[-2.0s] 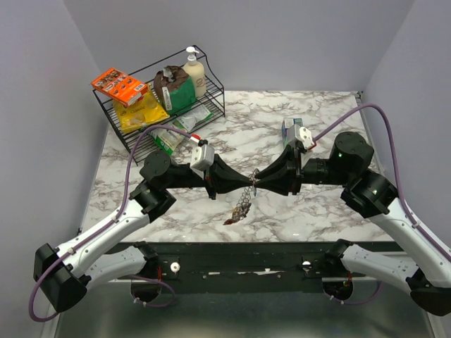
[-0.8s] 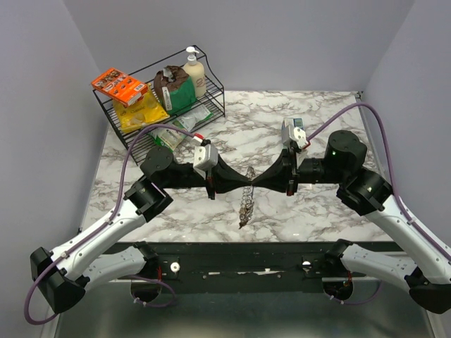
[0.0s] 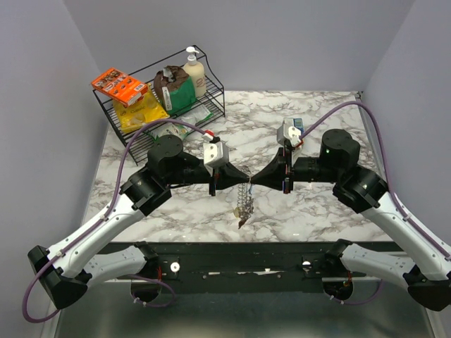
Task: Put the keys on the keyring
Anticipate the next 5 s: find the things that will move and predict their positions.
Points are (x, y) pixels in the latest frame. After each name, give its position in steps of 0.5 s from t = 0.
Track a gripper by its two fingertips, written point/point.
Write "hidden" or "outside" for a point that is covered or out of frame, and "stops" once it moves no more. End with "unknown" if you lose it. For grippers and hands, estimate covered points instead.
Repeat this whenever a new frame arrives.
large metal keyring with tagged keys: (245, 195) (243, 189) (246, 190) (253, 178) (255, 177) (239, 198) (235, 197) (242, 189) (244, 200) stops
robot's left gripper: (249, 177)/(249, 177) (247, 177)/(247, 177) (250, 174)/(250, 174) (259, 163)/(259, 163) (259, 160)/(259, 160) (243, 186)/(243, 186) (240, 180)/(240, 180) (244, 177)/(244, 177) (249, 188)/(249, 188) stops
robot's right gripper: (251, 180)/(251, 180) (252, 186)/(256, 169) (255, 186)/(265, 163) (260, 183)/(272, 161) (260, 189)/(274, 169) (259, 191)/(272, 172) (257, 191)/(270, 172) (255, 189)/(268, 171) (256, 194)/(258, 180) (256, 199)/(256, 186) (254, 195)/(254, 186)

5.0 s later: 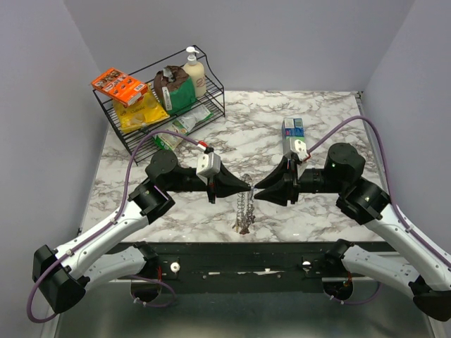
large metal keyring with tagged keys: (245, 203) (247, 197) (251, 199) (249, 203) (245, 201) (249, 198) (250, 206) (250, 206) (249, 202) (250, 195) (246, 190)
robot's left gripper: (251, 188)/(251, 188) (252, 188)/(252, 188) (253, 188)/(253, 188) (252, 187)/(252, 187) (251, 174)/(251, 185) (251, 172)/(250, 184) (250, 183)/(249, 193) (252, 191)/(252, 191) (252, 190)/(252, 190) (252, 183)/(252, 183) (247, 174)/(247, 174)
robot's right gripper: (254, 195)/(254, 186) (253, 193)/(254, 185) (252, 189)/(252, 188) (252, 189)/(252, 189) (250, 191)/(250, 191) (251, 190)/(251, 190) (252, 194)/(252, 194) (252, 194)/(252, 194) (255, 192)/(257, 183) (258, 185)/(266, 165) (262, 182)/(269, 162)

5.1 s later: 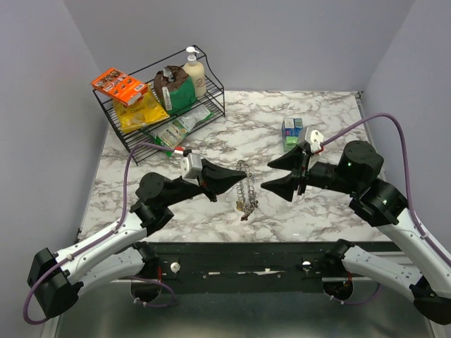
large metal keyring with tagged keys: (245, 189) (247, 193) (248, 195) (247, 192) (247, 190) (247, 192) (247, 194) (248, 196) (249, 198) (248, 200) (247, 201)
robot's left gripper: (246, 173)/(246, 173) (245, 176)/(245, 176) (247, 179)/(247, 179) (249, 178)/(249, 178) (249, 178)/(249, 178) (250, 179)/(250, 179) (250, 179)/(250, 179) (252, 178)/(252, 178) (252, 181)/(252, 181) (251, 182)/(251, 182) (248, 177)/(250, 185)
robot's right gripper: (261, 184)/(267, 164) (262, 187)/(264, 167) (258, 188)/(258, 171) (256, 185)/(256, 175) (255, 182)/(255, 182) (256, 184)/(256, 184) (255, 185)/(255, 185) (255, 186)/(255, 186) (253, 188)/(253, 181) (248, 187)/(248, 187) (248, 190)/(248, 190)

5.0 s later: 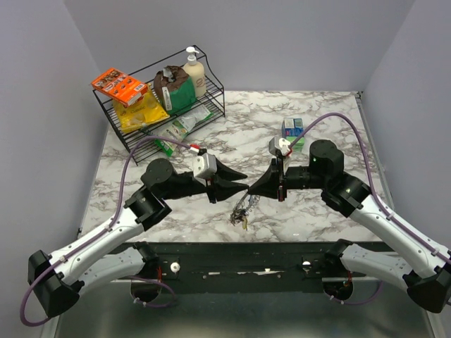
large metal keyring with tagged keys: (247, 201) (244, 201) (247, 202) (250, 209) (248, 210) (248, 213) (249, 205) (245, 201) (244, 200) stops
robot's left gripper: (248, 177)/(250, 185) (250, 190)/(250, 197) (250, 196)/(250, 196) (249, 197)/(249, 197) (248, 197)/(248, 197) (250, 201)/(250, 201) (249, 194)/(249, 194) (246, 186)/(246, 186) stops
robot's right gripper: (248, 190)/(248, 190) (248, 193)/(248, 193) (249, 195)/(249, 195) (249, 195)/(249, 195) (249, 197)/(249, 197) (249, 198)/(251, 188) (250, 192)/(255, 178) (252, 190)/(256, 180) (252, 190)/(253, 185) (251, 191)/(251, 190) (249, 192)/(249, 192)

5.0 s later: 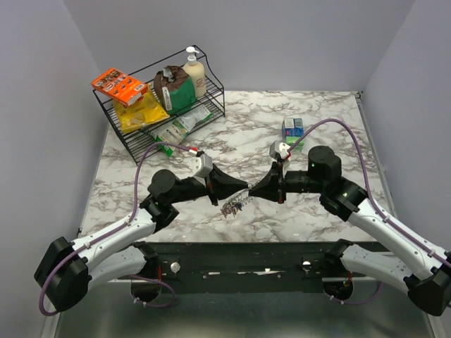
large metal keyring with tagged keys: (241, 199) (239, 199) (244, 200) (244, 197) (236, 195) (208, 184) (199, 184) (201, 187) (203, 189) stops
robot's left gripper: (248, 184)/(248, 184) (249, 184)/(249, 184) (249, 184)/(249, 184) (247, 183)/(247, 183) (240, 181)/(240, 181) (209, 167)/(209, 167) (197, 168)/(197, 168) (205, 167)/(205, 167) (209, 167)/(214, 169) (202, 157)/(223, 163) (192, 163)/(214, 164)
robot's right gripper: (249, 192)/(249, 192) (248, 193)/(248, 193) (250, 195)/(253, 184) (252, 194)/(262, 173) (253, 191)/(264, 171) (251, 190)/(263, 172) (252, 189)/(264, 171) (252, 189)/(265, 171) (253, 189)/(266, 171) stops

